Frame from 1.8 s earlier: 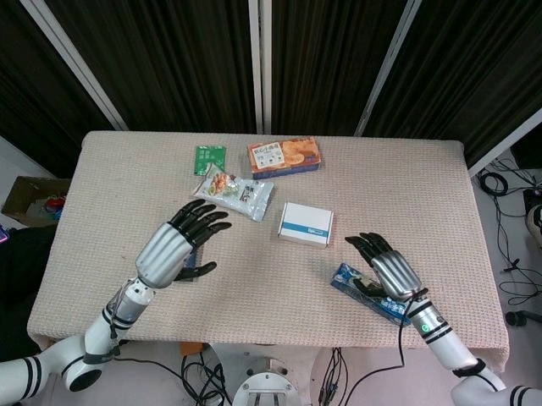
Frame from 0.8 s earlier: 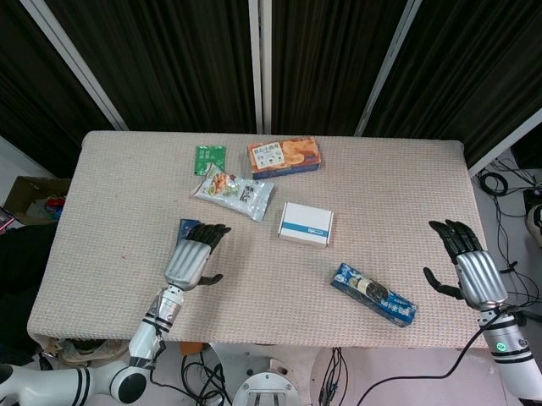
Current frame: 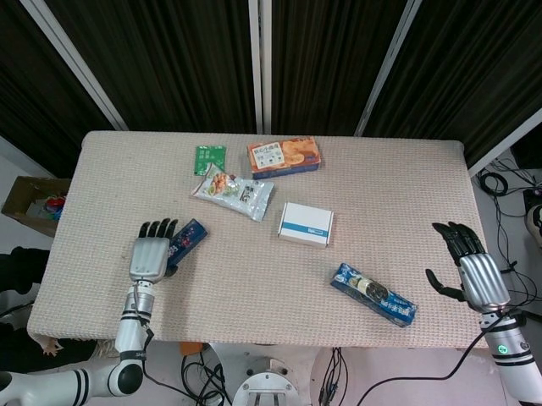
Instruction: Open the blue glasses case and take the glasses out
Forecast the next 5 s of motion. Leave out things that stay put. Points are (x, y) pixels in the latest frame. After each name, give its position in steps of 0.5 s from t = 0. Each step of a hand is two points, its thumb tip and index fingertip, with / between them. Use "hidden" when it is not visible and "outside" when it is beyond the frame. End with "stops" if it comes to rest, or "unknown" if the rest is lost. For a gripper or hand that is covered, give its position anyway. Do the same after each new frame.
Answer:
blue glasses case: (180, 246) (180, 237) (180, 231) (180, 230) (180, 230) (179, 231) (176, 222) (176, 222) (186, 228) (185, 240) (184, 245)
thin-framed glasses: hidden hidden hidden hidden hidden hidden (180, 234) (180, 234) (184, 240) (175, 247) (170, 250)
left robot hand: (175, 267)/(176, 221) (174, 250)/(177, 213) (185, 242)/(190, 214) (184, 235)/(190, 222) (182, 235)/(189, 222) (175, 219)/(181, 206) (175, 213)/(177, 195) (196, 232)/(196, 225) (207, 246)/(205, 239) (185, 264)/(183, 254) (154, 257)/(153, 249)
right robot hand: (428, 271)/(433, 224) (431, 273)/(437, 227) (434, 274)/(443, 228) (435, 275)/(444, 229) (437, 275)/(445, 229) (438, 274)/(445, 229) (439, 275)/(448, 229) (438, 276)/(446, 230) stops

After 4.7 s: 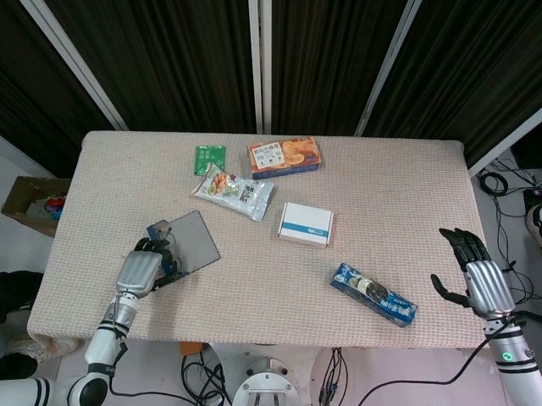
blue glasses case: (184, 245) (184, 245) (200, 247) (214, 256) (217, 258) (211, 257) (197, 250) (194, 249) (194, 249) (191, 248) (191, 242)
thin-framed glasses: (170, 250) (170, 250) (186, 245) (206, 246) (210, 246) (207, 245) (196, 237) (194, 235) (194, 235) (192, 235) (191, 228)
left robot hand: (174, 271)/(171, 261) (141, 248)/(141, 242) (175, 243)/(175, 236) (202, 238)/(200, 230) (199, 250)/(196, 230) (187, 249)/(186, 224) (176, 235)/(176, 212) (188, 234)/(192, 216) (189, 230)/(193, 216) (188, 228)/(192, 218) (188, 221)/(191, 214)
right robot hand: (433, 275)/(440, 229) (436, 275)/(444, 229) (438, 276)/(446, 231) (440, 277)/(448, 231) (440, 276)/(447, 230) (442, 276)/(450, 231) (442, 277)/(451, 232) (443, 278)/(453, 233) (446, 278)/(455, 233) stops

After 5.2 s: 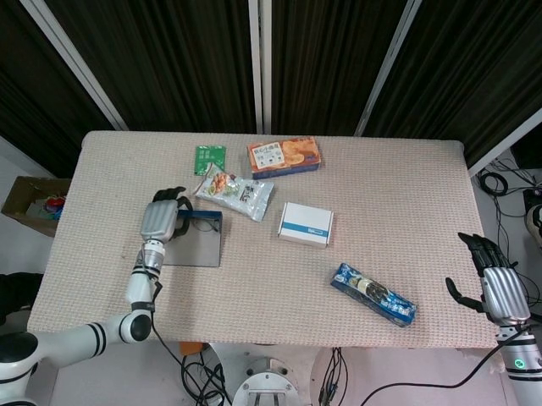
blue glasses case: (191, 238) (191, 231) (196, 229) (199, 226) stops
thin-framed glasses: (191, 223) (190, 219) (195, 242) (195, 250) (195, 250) (195, 250) (194, 250) (193, 250) (196, 266) (224, 293) (257, 290)
left robot hand: (188, 217)/(191, 211) (185, 211)/(188, 203) (192, 210)/(195, 195) (191, 218)/(193, 194) (190, 241)/(193, 222) (194, 250)/(197, 241) (195, 248)/(197, 243) (194, 248)/(196, 243) (197, 265)/(199, 260) (223, 288)/(225, 283) (251, 289)/(265, 262)

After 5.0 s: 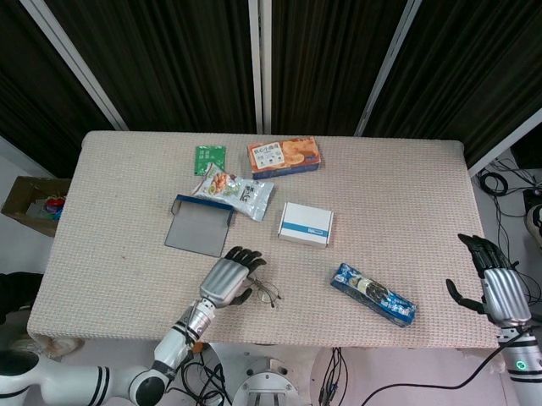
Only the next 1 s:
left robot hand: (251, 289)/(265, 262) (169, 243)/(170, 203) (83, 265)/(77, 226)

